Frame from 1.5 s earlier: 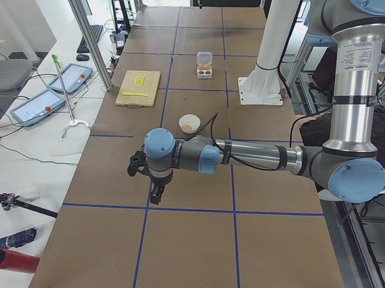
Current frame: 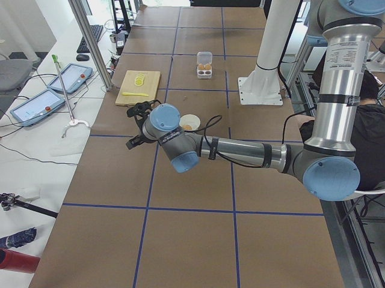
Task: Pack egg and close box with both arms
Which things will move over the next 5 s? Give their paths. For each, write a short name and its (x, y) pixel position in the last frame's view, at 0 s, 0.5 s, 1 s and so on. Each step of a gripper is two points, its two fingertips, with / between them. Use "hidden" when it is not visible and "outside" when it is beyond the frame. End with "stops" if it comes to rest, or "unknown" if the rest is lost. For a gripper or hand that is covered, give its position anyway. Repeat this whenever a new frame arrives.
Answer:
robot's left gripper: (134, 145)/(152, 135) (158, 129)/(172, 117) (173, 123)/(182, 110) (180, 125)/(186, 112) (186, 126)/(190, 115) (185, 127)/(189, 117) (186, 128)/(189, 117) stops

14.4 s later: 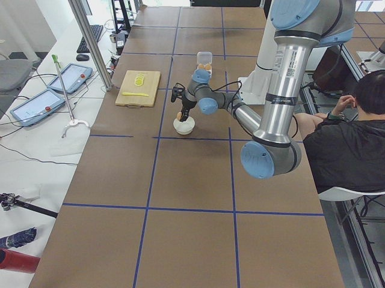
brown egg: (180, 116) (182, 104) (183, 93) hidden hidden hidden hidden hidden hidden hidden hidden
robot's left gripper: (181, 122)/(182, 114) (183, 110)/(185, 102) (185, 97)/(187, 87) (192, 82)/(193, 72) (204, 70)/(205, 60) (206, 68)/(207, 59) (207, 69)/(208, 60) (209, 70)/(210, 61) stops

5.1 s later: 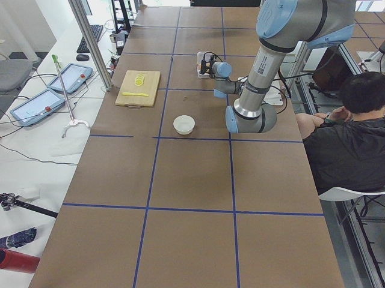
robot's left gripper: (209, 71)/(210, 60) (206, 70)/(208, 57) (192, 83)/(195, 70) (167, 108)/(176, 98) (140, 154)/(154, 145) (140, 206)/(154, 191) (157, 216)/(167, 197) (154, 212)/(164, 192) stops
robot's right gripper: (193, 6)/(191, 2) (192, 6)/(191, 2) (192, 6)/(191, 2) (192, 7)/(191, 2) (193, 7)/(191, 2) (193, 7)/(191, 2) (193, 7)/(191, 2) (193, 7)/(191, 3) (195, 17)/(194, 13) (199, 36)/(199, 31) (202, 56)/(203, 51)

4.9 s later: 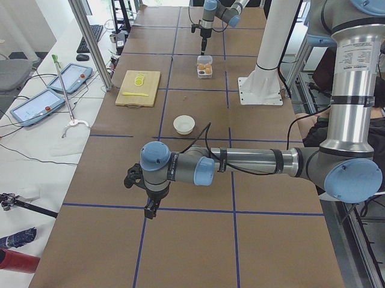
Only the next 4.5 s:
robot's right gripper: (202, 54)/(203, 50) (201, 62)/(202, 57) (195, 52)/(196, 46) (187, 32)/(187, 25) (189, 13)/(187, 8) (193, 8)/(192, 2) (195, 6)/outside stops

